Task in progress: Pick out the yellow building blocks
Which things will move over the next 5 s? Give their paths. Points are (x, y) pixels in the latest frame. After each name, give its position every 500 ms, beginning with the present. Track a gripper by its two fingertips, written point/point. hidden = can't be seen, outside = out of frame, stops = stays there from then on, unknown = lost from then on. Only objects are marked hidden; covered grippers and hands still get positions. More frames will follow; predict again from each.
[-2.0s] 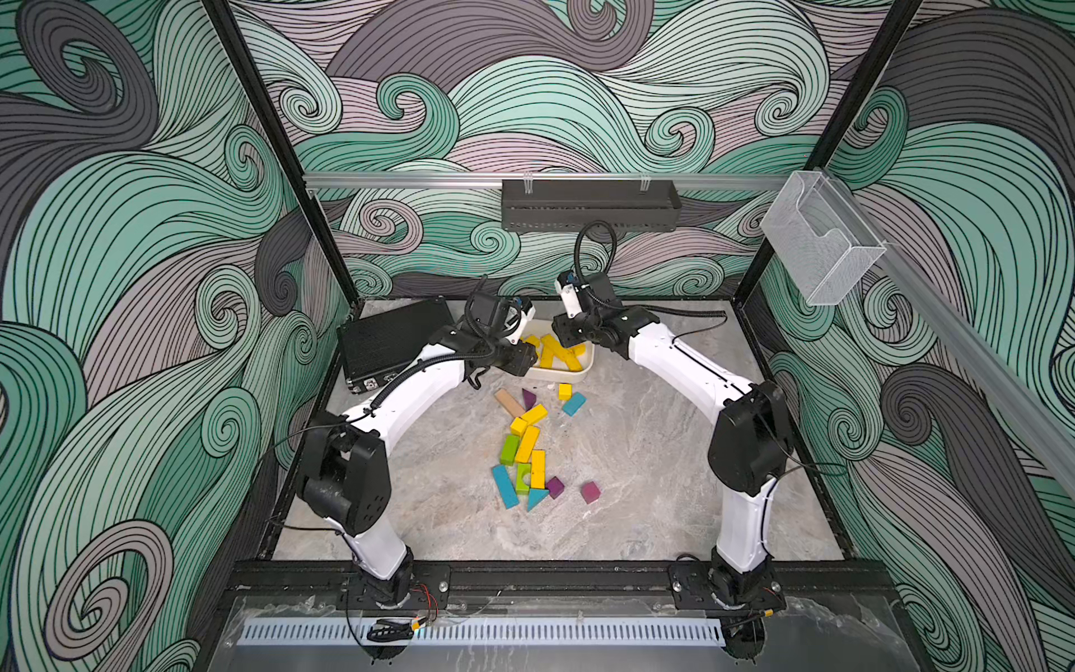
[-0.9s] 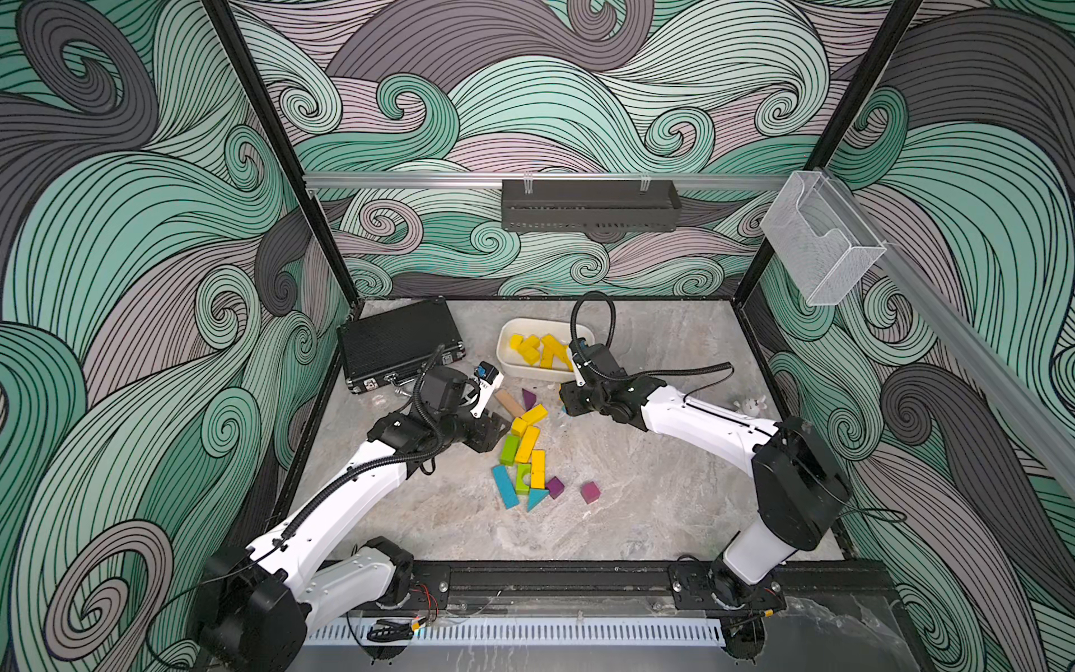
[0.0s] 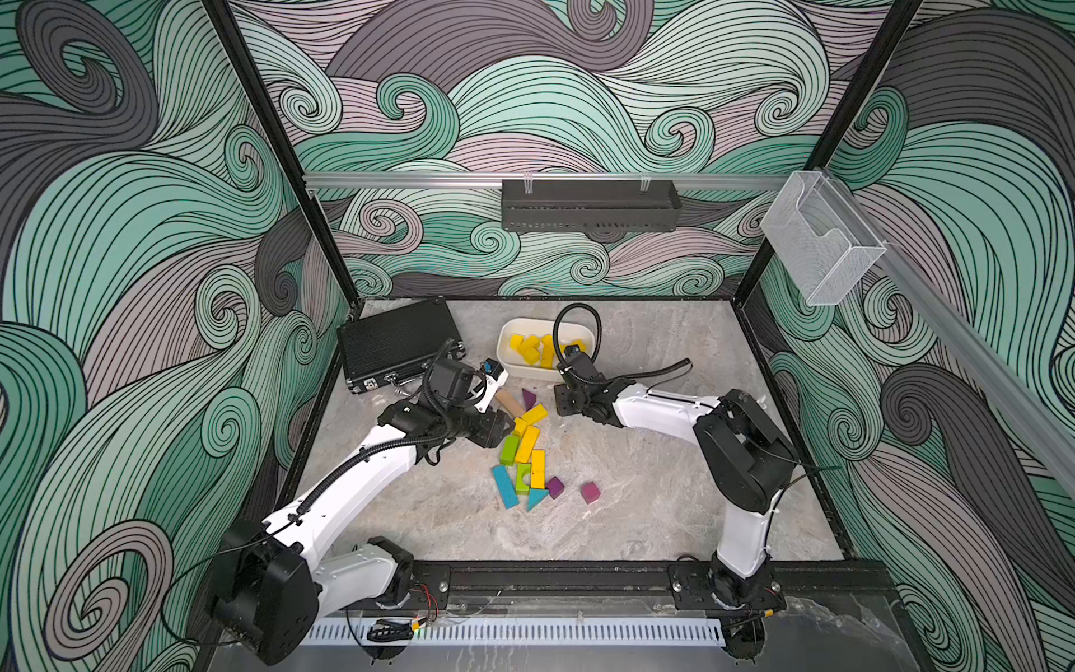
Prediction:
robot's left gripper: (493, 416)/(513, 426) (495, 418)/(515, 428) (496, 419)/(517, 430) (497, 418)/(517, 428) (494, 403)/(516, 414) (501, 357)/(524, 368) (495, 352)/(518, 363) (490, 354)/(513, 366) (496, 360)/(519, 375) stops
robot's right gripper: (557, 396)/(577, 392) (554, 390)/(574, 388) (557, 391)/(570, 389) (559, 393)/(570, 391) (559, 394)/(570, 392) (563, 397)/(573, 395) (568, 390)/(579, 387) (561, 359)/(572, 357) (555, 341)/(565, 340) stops

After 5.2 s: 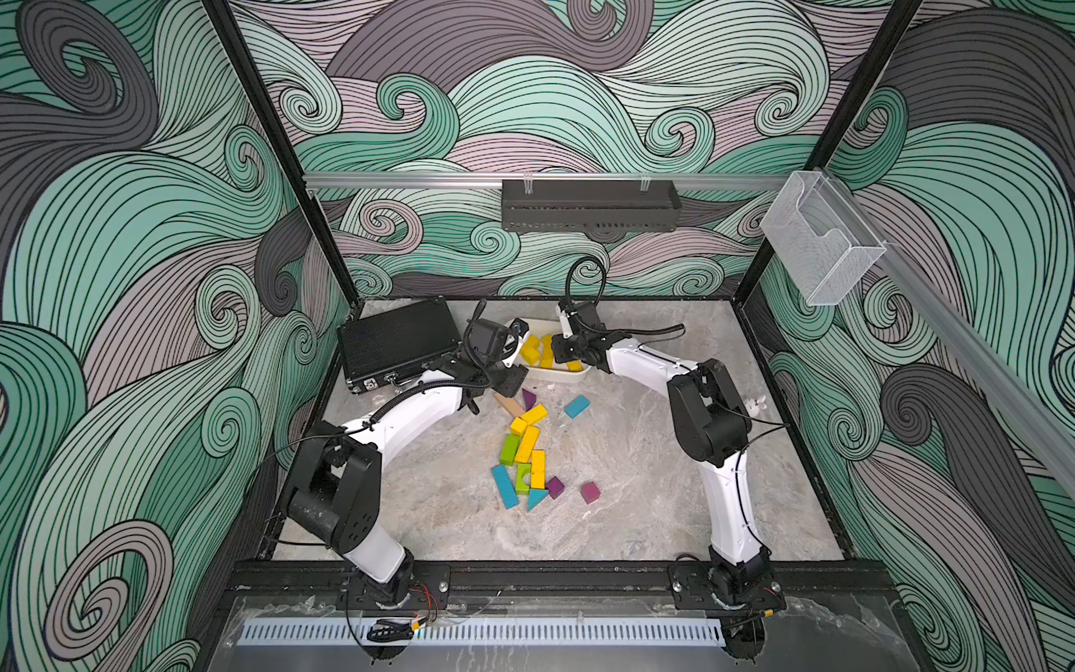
robot's left gripper: (499, 361)/(522, 374) (492, 361)/(515, 372) (493, 359)/(516, 370) (485, 366)/(510, 379) (473, 426)/(498, 437) (477, 442)/(501, 452) (479, 439)/(504, 449) (480, 439)/(504, 449) (480, 440)/(504, 449) (481, 439)/(504, 449) (478, 426)/(502, 436)
robot's right gripper: (553, 345)/(564, 343) (549, 347)/(565, 344) (548, 344)/(565, 341) (542, 341)/(560, 336) (531, 409)/(546, 401) (522, 424)/(537, 415) (511, 424)/(525, 415) (511, 432)/(522, 424) (511, 433)/(521, 425) (513, 429)/(522, 422) (516, 409)/(525, 401)

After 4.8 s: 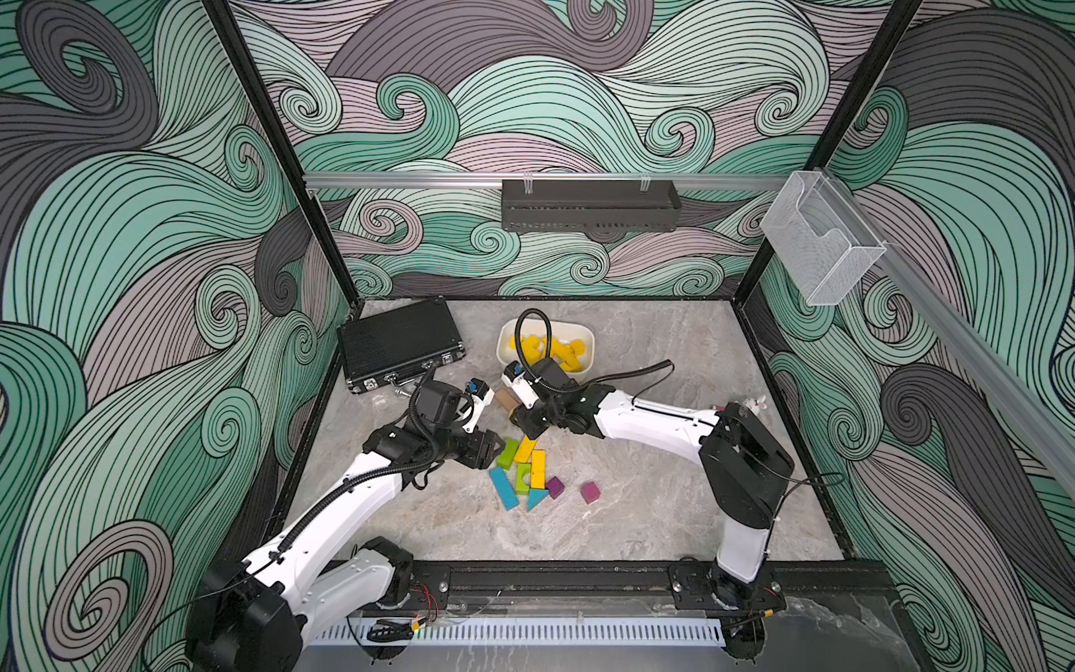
small yellow block: hidden (541, 381) (548, 346) (527, 348) hidden hidden hidden (527, 351) stops
robot's left gripper: (479, 435)/(503, 445) (480, 395)/(506, 406) (500, 364)/(524, 375) (500, 362)/(523, 375) (493, 366)/(516, 379) (495, 366)/(518, 380) (496, 367)/(519, 381) (496, 367)/(520, 381) (499, 362)/(522, 376) (496, 353)/(521, 370) (498, 395)/(520, 417)
robot's right gripper: (513, 419)/(522, 411) (536, 379)/(546, 373) (544, 343)/(554, 339) (523, 345)/(532, 343) (517, 349)/(530, 345) (517, 351)/(531, 347) (519, 346)/(533, 342) (521, 339)/(536, 334) (528, 342)/(543, 338) (538, 338)/(554, 332) (534, 401)/(552, 393)

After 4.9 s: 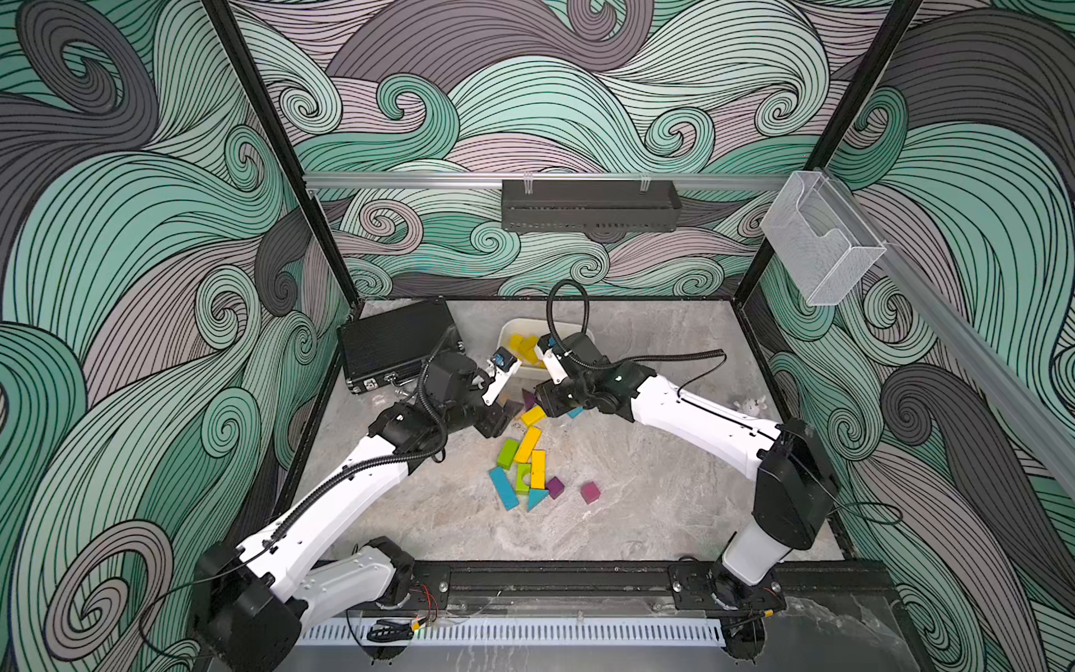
long yellow block: (537, 469) (537, 469) (537, 469) (537, 469) (540, 469) (539, 456) (557, 394) (564, 360) (558, 349) stops
robot's left gripper: (498, 385)/(521, 406) (495, 427)/(514, 452) (495, 434)/(514, 458) (494, 433)/(513, 458) (493, 432)/(512, 457) (487, 427)/(508, 451) (495, 385)/(521, 407) (521, 357)/(545, 374) (528, 365)/(550, 380) (523, 363)/(545, 378) (515, 358)/(537, 372)
robot's right gripper: (535, 397)/(553, 389) (535, 442)/(554, 435) (533, 462)/(551, 457) (531, 464)/(547, 459) (529, 460)/(543, 456) (529, 448)/(541, 445) (546, 384)/(558, 381) (557, 350)/(567, 349) (540, 334)/(556, 331) (541, 332)/(557, 329) (553, 311)/(571, 309)

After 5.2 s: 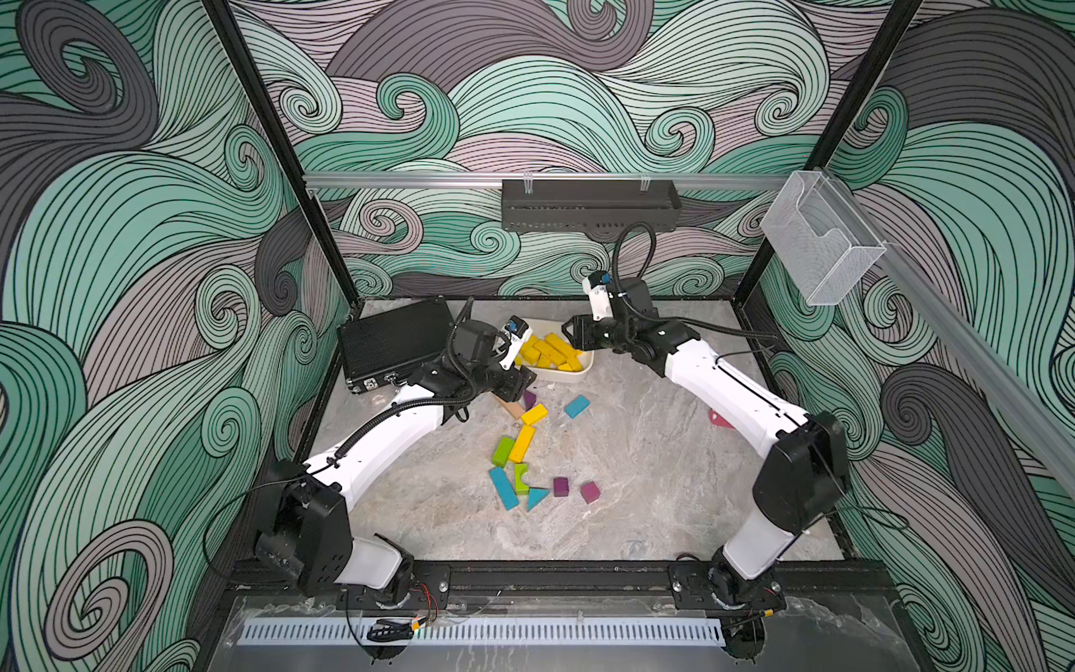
robot's left gripper: (512, 363)/(534, 376) (503, 401)/(523, 411) (499, 419)/(519, 428) (502, 425)/(521, 435) (506, 424)/(526, 434) (507, 435)/(526, 444) (517, 429)/(532, 437) stops
robot's right gripper: (563, 328)/(583, 326) (596, 387)/(615, 384) (592, 415)/(612, 409) (572, 410)/(597, 401) (561, 406)/(591, 397) (561, 411)/(589, 401) (560, 416)/(588, 407) (565, 417)/(593, 408) (568, 419)/(597, 409) stops

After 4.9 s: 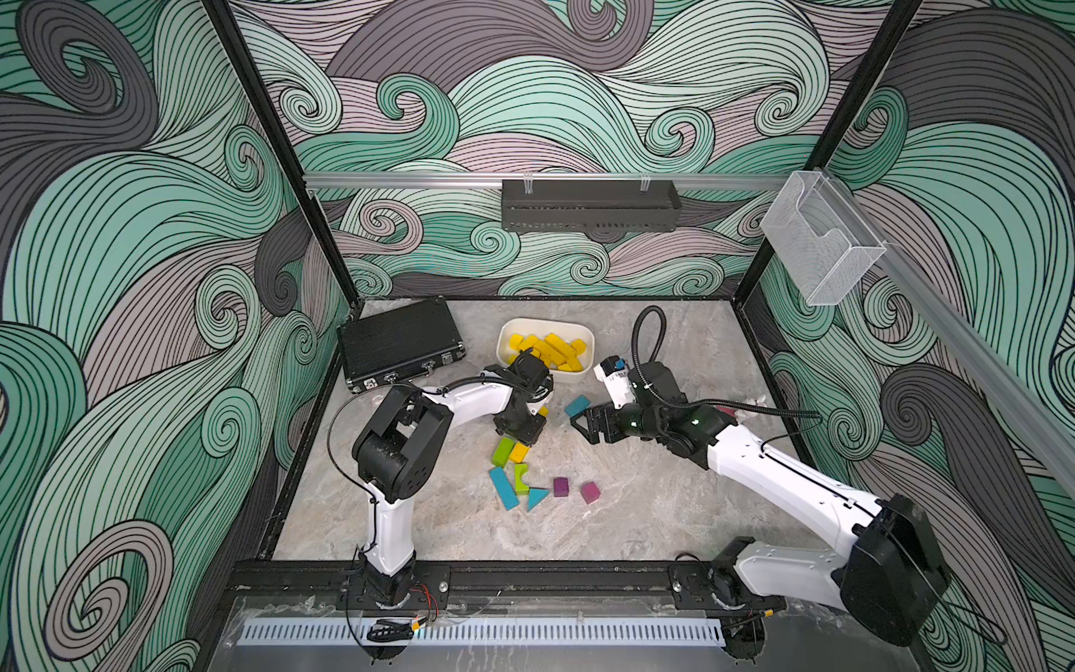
long yellow block: (522, 444) (522, 444) (522, 444) (526, 428) (536, 398) (548, 363) (544, 351) stops
robot's left gripper: (522, 434)/(534, 441) (523, 435)/(535, 442) (525, 435)/(534, 441) (529, 418)/(539, 424) (542, 379)/(552, 385) (550, 353)/(560, 359) (547, 332)/(557, 337) (538, 329)/(556, 338) (535, 327)/(551, 335) (527, 353)/(541, 362) (528, 375)/(542, 384)
robot's right gripper: (571, 422)/(601, 411) (570, 424)/(600, 415) (569, 426)/(600, 417) (579, 417)/(611, 407) (583, 409)/(616, 396) (568, 388)/(603, 379) (575, 383)/(610, 377) (576, 383)/(611, 376) (575, 384)/(608, 379) (570, 383)/(599, 382) (565, 387)/(593, 389)

